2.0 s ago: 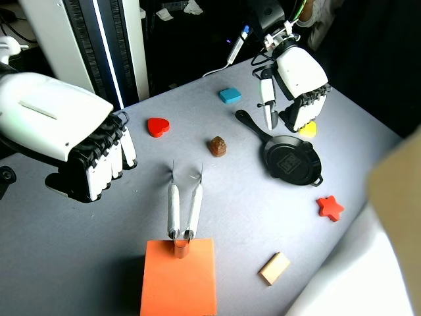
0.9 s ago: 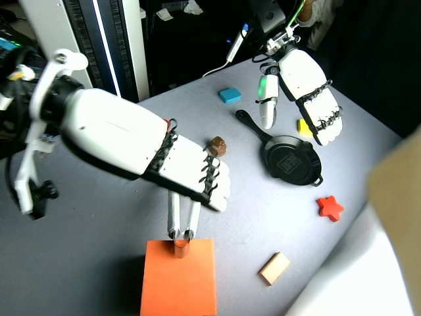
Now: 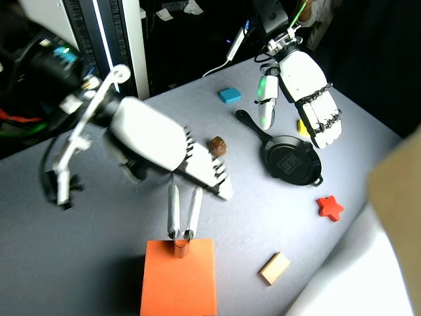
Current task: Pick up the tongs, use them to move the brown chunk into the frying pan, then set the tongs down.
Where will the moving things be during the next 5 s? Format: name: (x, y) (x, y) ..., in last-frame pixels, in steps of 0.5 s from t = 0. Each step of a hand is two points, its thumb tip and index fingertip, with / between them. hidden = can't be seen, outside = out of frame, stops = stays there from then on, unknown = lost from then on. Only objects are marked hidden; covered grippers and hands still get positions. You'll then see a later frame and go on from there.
metal tongs with white handles: (185, 209) (185, 209) (185, 209) (185, 209) (185, 209) (185, 209) (185, 209) (184, 209) (184, 205) (184, 197) (181, 179)
orange box: (178, 280) (178, 280) (178, 280) (178, 280) (178, 280) (179, 280) (180, 279) (178, 279) (174, 281) (169, 282) (167, 278)
left robot hand: (139, 179)/(226, 184) (146, 193)/(231, 200) (149, 200)/(233, 210) (150, 206)/(231, 214) (157, 211)/(236, 218) (163, 215)/(238, 222) (164, 217)/(235, 224) (164, 218)/(220, 225) (166, 217)/(212, 223) (168, 212)/(208, 216) (166, 199)/(203, 202)

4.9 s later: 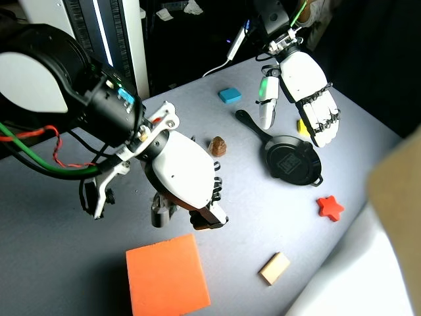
metal tongs with white handles: (182, 180) (178, 174) (182, 153) (181, 147) (181, 146) (182, 148) (183, 151) (186, 153) (188, 158) stops
left robot hand: (167, 201)/(205, 203) (159, 193)/(195, 198) (164, 167)/(203, 178) (163, 161)/(201, 173) (162, 160)/(198, 172) (164, 161)/(198, 174) (167, 163)/(200, 176) (170, 165)/(202, 177) (173, 171)/(202, 183) stops
right robot hand: (266, 128)/(320, 146) (269, 129)/(322, 147) (273, 131)/(326, 147) (279, 132)/(332, 147) (286, 132)/(337, 146) stops

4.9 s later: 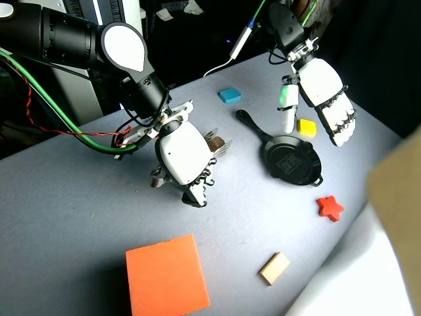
metal tongs with white handles: (189, 159) (191, 159) (192, 157) (193, 155) (193, 158) (192, 160) (194, 159) (199, 157) (227, 167) (264, 175) (286, 180)
left robot hand: (176, 172)/(204, 183) (177, 171)/(205, 182) (178, 169)/(206, 180) (180, 166)/(206, 177) (181, 168)/(204, 177) (181, 170)/(202, 178) (183, 170)/(203, 177) (188, 168)/(209, 176) (214, 181)/(237, 187) (250, 188)/(276, 194) (270, 193)/(298, 198)
right robot hand: (288, 132)/(339, 145) (288, 132)/(339, 145) (289, 132)/(339, 145) (289, 132)/(340, 145) (289, 132)/(341, 145) (289, 132)/(341, 145) (288, 132)/(339, 145) (285, 132)/(335, 146) (288, 132)/(337, 145) (296, 132)/(344, 143) (302, 131)/(349, 142)

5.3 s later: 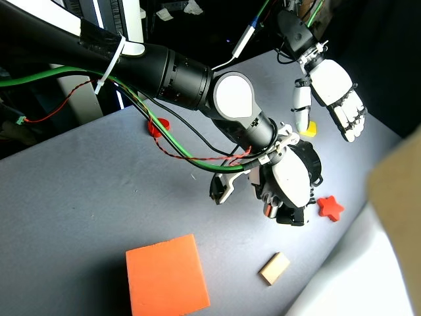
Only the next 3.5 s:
metal tongs with white handles: (284, 183) (282, 178) (280, 174) (242, 165) (226, 161) (217, 166) (211, 172) (204, 179)
left robot hand: (268, 195)/(294, 199) (265, 191)/(297, 198) (262, 188)/(299, 198) (224, 178)/(264, 188) (207, 173)/(249, 183) (193, 174)/(239, 185) (180, 175)/(232, 188) (167, 176)/(224, 192)
right robot hand: (302, 131)/(350, 141) (302, 131)/(350, 141) (301, 131)/(351, 141) (295, 135)/(345, 147) (276, 134)/(327, 152) (267, 134)/(319, 153) (261, 133)/(313, 154) (255, 132)/(306, 155)

